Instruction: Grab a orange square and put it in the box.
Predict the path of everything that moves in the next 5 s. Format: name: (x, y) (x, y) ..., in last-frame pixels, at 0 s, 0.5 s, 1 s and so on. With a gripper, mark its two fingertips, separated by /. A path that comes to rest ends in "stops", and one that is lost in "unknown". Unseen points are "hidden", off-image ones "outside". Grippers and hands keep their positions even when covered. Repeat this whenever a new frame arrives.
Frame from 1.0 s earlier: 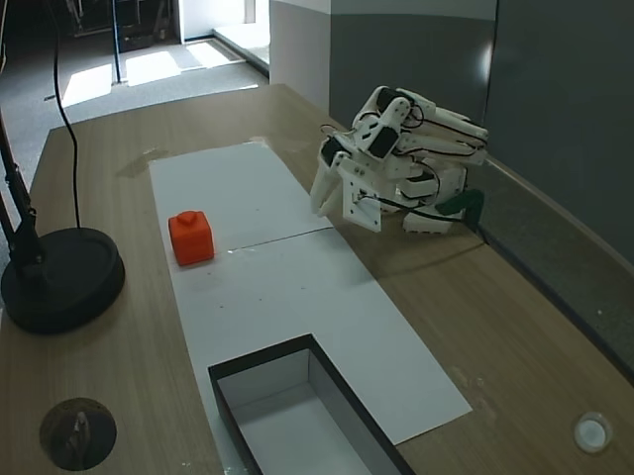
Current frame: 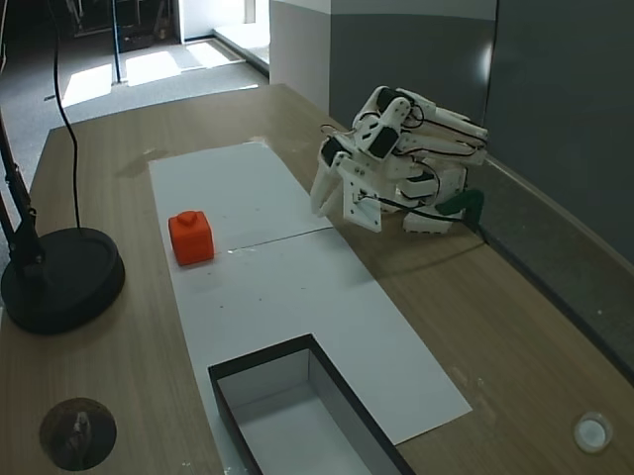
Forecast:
orange cube: (191, 237) (191, 237) (191, 237) (191, 237) (192, 238) (206, 229) (271, 177) (304, 302) (315, 353) (304, 433) (302, 432)
white robot gripper: (314, 211)/(321, 216) (267, 136)/(290, 168) (201, 171)/(252, 181) (171, 224)/(218, 229) (164, 234)/(208, 240) (188, 228)/(223, 229) (267, 164)/(295, 169) (303, 304)/(320, 290) (313, 359)/(329, 338) (289, 353)/(326, 340) (209, 130)/(215, 137)

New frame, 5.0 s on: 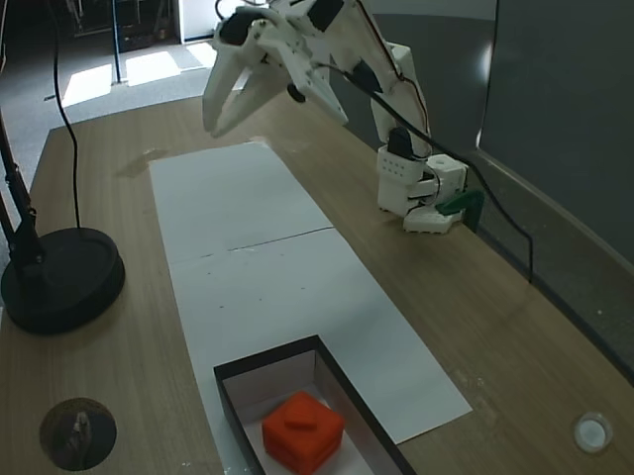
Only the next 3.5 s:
white robot gripper: (209, 130)/(215, 137) outside (357, 26)/(358, 32) (356, 62)/(358, 68) (331, 69)/(332, 75) (297, 134)/(299, 140) (297, 202)/(302, 207) (316, 213)/(323, 218)

